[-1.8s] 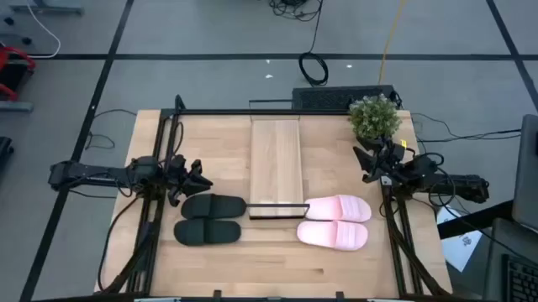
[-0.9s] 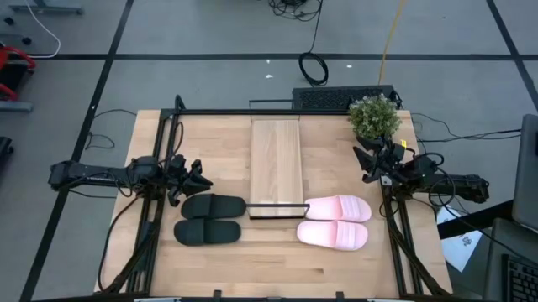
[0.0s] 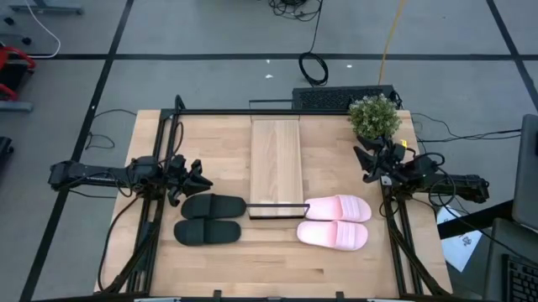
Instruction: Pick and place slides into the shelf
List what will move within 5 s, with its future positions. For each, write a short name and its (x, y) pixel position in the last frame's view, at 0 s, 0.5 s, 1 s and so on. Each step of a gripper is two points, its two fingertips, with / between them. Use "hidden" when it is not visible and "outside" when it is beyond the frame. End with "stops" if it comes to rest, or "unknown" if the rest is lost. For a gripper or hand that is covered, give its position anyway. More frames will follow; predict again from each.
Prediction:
robot's left gripper: (213, 185)/(211, 189) (213, 184)/(211, 187) (204, 167)/(201, 170) (182, 158)/(177, 162) (188, 160)/(184, 163) (192, 172)/(193, 174) (188, 188)/(190, 189) (187, 199)/(189, 199) (189, 207)/(192, 207) (190, 206)/(192, 206) (195, 203)/(198, 204)
robot's right gripper: (352, 149)/(354, 141) (360, 145)/(360, 138) (389, 140)/(386, 130) (379, 134)/(378, 123) (380, 129)/(380, 117) (374, 130)/(374, 119) stops

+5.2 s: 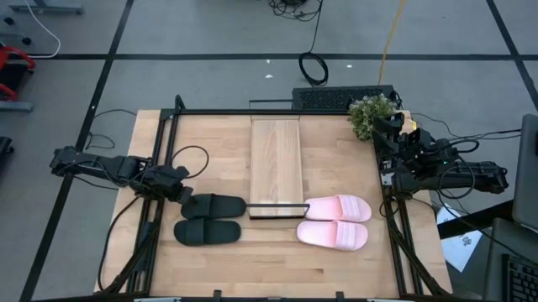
black slide sandal: (214, 206) (214, 206) (214, 206) (214, 206) (215, 206) (216, 206) (208, 199) (206, 152) (243, 139) (264, 130) (271, 127)
robot's left gripper: (195, 203)/(198, 204) (193, 202)/(196, 203) (191, 200)/(197, 202) (195, 203)/(202, 203) (200, 205)/(206, 205) (202, 204)/(202, 204) (198, 194)/(198, 194) (194, 152)/(194, 152) (235, 147)/(235, 147) (250, 127)/(250, 127) (257, 128)/(257, 128)

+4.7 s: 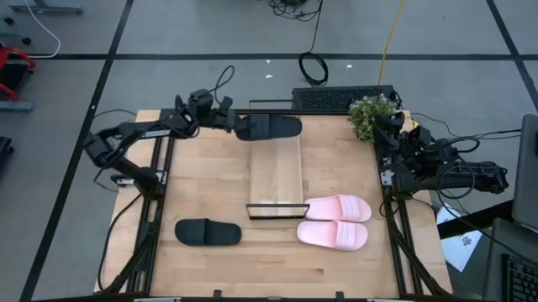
black slide sandal: (268, 128) (272, 127) (277, 126) (277, 125) (276, 123) (275, 122) (275, 120) (276, 118) stops
robot's left gripper: (255, 126)/(255, 126) (258, 127)/(258, 127) (267, 122)/(267, 122) (265, 123)/(265, 123) (264, 121)/(264, 121) (263, 118)/(264, 118) (263, 116)/(263, 116) (265, 112)/(265, 112) stops

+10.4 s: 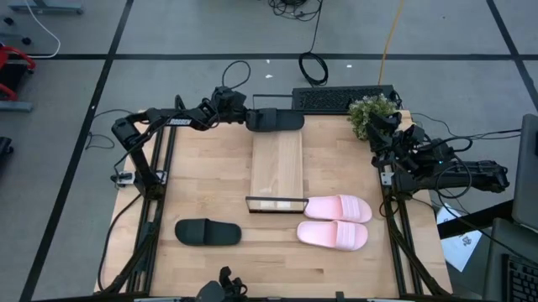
robot's left gripper: (260, 114)/(263, 115) (258, 115)/(262, 117) (258, 110)/(262, 112) (257, 110)/(261, 112) (256, 114)/(259, 116) (257, 109)/(260, 110) (231, 127)/(235, 129) (189, 180)/(194, 182) (189, 207)/(196, 208) (187, 228)/(193, 229) (188, 233)/(194, 232)

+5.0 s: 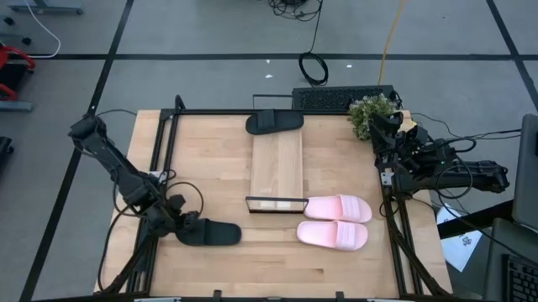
black slide sandal: (208, 232) (209, 233) (211, 232) (215, 232) (217, 231) (219, 230) (221, 229) (224, 229) stops
robot's left gripper: (187, 233)/(194, 232) (187, 237)/(193, 236) (187, 234)/(194, 233) (195, 234)/(200, 232) (201, 229)/(205, 228) (204, 227)/(205, 226) (204, 226)/(205, 226) (207, 227)/(208, 227) (208, 226)/(211, 226) stops

